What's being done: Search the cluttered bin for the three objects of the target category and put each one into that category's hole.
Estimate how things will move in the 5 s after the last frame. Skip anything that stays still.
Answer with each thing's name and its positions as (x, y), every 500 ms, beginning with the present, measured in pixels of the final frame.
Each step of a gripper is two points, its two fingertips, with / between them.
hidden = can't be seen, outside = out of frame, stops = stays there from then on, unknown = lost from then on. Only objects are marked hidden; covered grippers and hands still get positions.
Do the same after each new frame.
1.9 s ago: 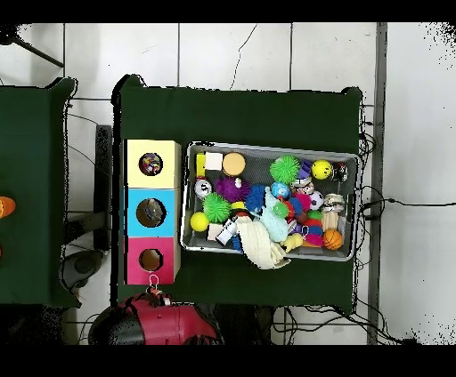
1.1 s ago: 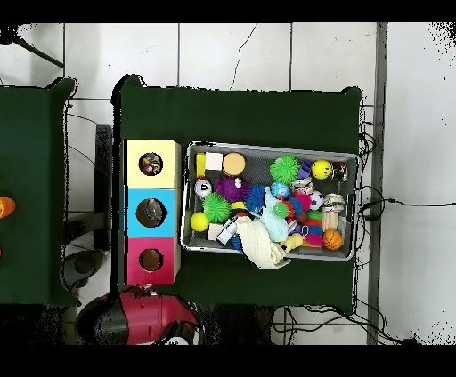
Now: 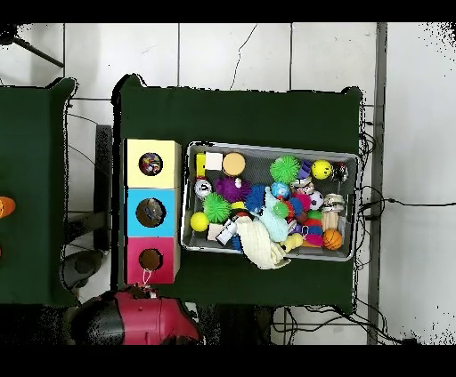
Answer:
orange plush keychain toy: (145, 291) (139, 292) (137, 270) (144, 240) (158, 231) (161, 228) (160, 229) (154, 233) (153, 242) (161, 248) (163, 250)
gripper: (148, 290)/(152, 290) (145, 295)/(150, 295) (138, 268)/(142, 267) (149, 242)/(153, 242) (165, 232)/(169, 232) (168, 227)/(171, 228) (167, 227)/(170, 228) (157, 232)/(161, 233) (156, 244)/(160, 245) (168, 250)/(172, 251) (168, 250)/(171, 251)

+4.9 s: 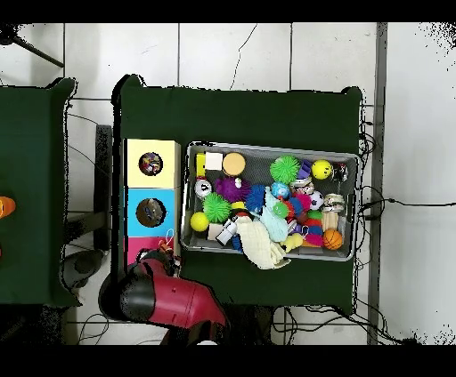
orange plush keychain toy: (163, 250) (163, 250) (160, 250) (153, 254) (150, 258) hidden hidden hidden hidden (151, 257) (151, 260)
gripper: (168, 250)/(172, 251) (167, 250)/(171, 251) (166, 250)/(170, 251) (160, 252)/(164, 253) (154, 254)/(157, 255) (161, 255)/(164, 256) (162, 252)/(165, 252) (156, 250)/(166, 252) (156, 250)/(167, 252) (153, 259)/(165, 261) (158, 270)/(173, 273)

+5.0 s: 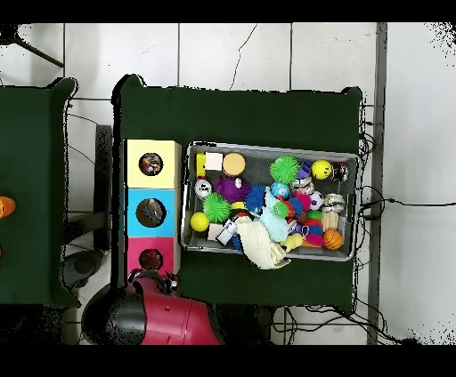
gripper: (159, 270)/(175, 273) (161, 269)/(177, 272) (190, 257)/(206, 262) (239, 245)/(254, 252) (263, 241)/(277, 246) (266, 226)/(280, 230) (267, 216)/(281, 218) (270, 211)/(284, 213) (284, 197)/(299, 198) (306, 201)/(321, 202) (312, 219)/(326, 218)

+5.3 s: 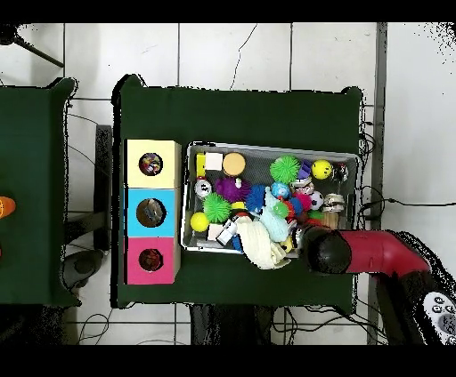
pale yellow plush keychain toy: (291, 243) hidden hidden (300, 245) (304, 245) (304, 245) (302, 245) (302, 244) (302, 243) (304, 242) (267, 241)
gripper: (307, 226)/(321, 225) (283, 237)/(296, 235) (277, 242)/(290, 240) (292, 247)/(305, 245) (298, 250)/(311, 248) (298, 250)/(311, 248) (304, 249)/(305, 249) (304, 248)/(305, 248) (308, 248)/(309, 248) (312, 248)/(313, 248) (284, 244)/(284, 244)

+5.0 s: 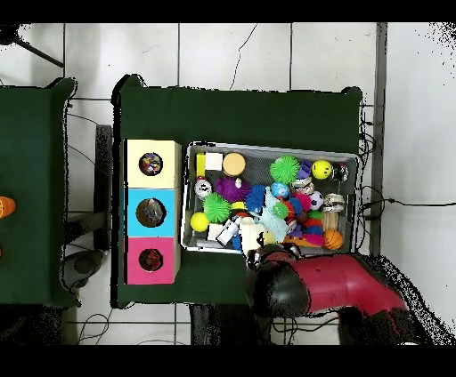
pale yellow plush keychain toy: (267, 241) (237, 249) (219, 257) (199, 261) (177, 265) (163, 268) (162, 267) (166, 268) (164, 274) (156, 278) (154, 276)
gripper: (274, 245)/(274, 245) (239, 256)/(239, 256) (226, 264)/(226, 264) (203, 267)/(203, 267) (177, 274)/(178, 274) (168, 275)/(168, 275) (166, 272)/(166, 272) (173, 274)/(173, 274) (170, 281)/(170, 281) (161, 285)/(162, 285) (160, 283)/(160, 282)

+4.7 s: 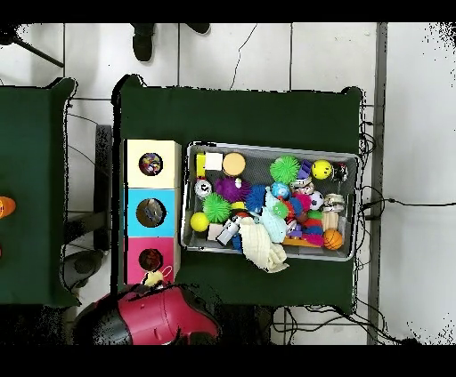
pale yellow plush keychain toy: (152, 279) (155, 275) (157, 273) (150, 272) (139, 271) (142, 263) (148, 257) (152, 265) (155, 265) (155, 265) (152, 262)
gripper: (159, 285)/(159, 285) (160, 281)/(160, 280) (162, 279)/(162, 279) (155, 278)/(155, 277) (143, 277)/(143, 277) (147, 268)/(148, 268) (155, 261)/(155, 261) (157, 269)/(157, 269) stops

